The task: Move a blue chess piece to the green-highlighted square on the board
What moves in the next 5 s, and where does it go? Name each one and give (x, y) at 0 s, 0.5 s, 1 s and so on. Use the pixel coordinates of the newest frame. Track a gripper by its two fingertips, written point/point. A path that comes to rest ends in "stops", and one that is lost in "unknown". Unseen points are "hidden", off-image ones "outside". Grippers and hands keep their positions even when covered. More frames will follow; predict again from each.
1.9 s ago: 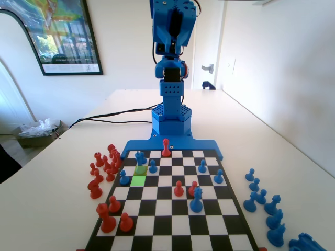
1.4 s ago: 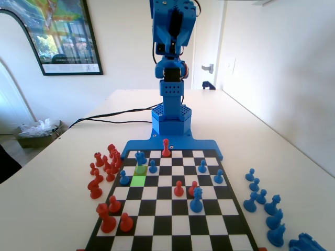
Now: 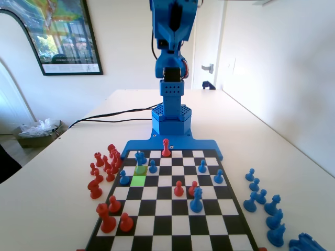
gripper: (170, 64)/(170, 64) (157, 95)/(157, 95) (134, 113)/(134, 113) (132, 149)/(136, 149) (135, 154)/(140, 154) (137, 156)/(141, 155) (136, 159)/(141, 159) (132, 166)/(138, 166) (137, 168)/(142, 168) (135, 168)/(140, 168) (134, 172)/(140, 172)

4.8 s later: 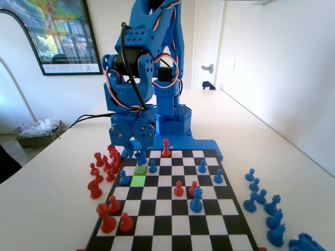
blue chess king: (140, 164) (140, 164) (140, 164) (140, 162) (139, 159) (140, 158) (138, 168) (137, 173) stops
gripper: (136, 170)/(141, 169) (137, 173)/(142, 173) (136, 173)/(141, 173) (138, 172)/(143, 172) (138, 170)/(141, 170) (138, 167)/(141, 167) (137, 177)/(140, 177) (135, 180)/(138, 180) (133, 185)/(136, 185) (133, 187)/(138, 187) (135, 186)/(144, 186)

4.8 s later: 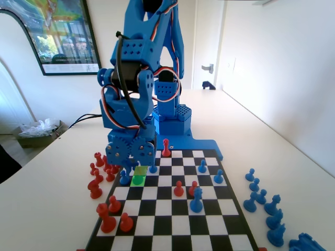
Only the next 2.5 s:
gripper: (134, 188)/(143, 187) (134, 181)/(143, 181) (132, 154)/(132, 154) (161, 91)/(161, 91) (170, 83)/(170, 83) (168, 67)/(168, 67)

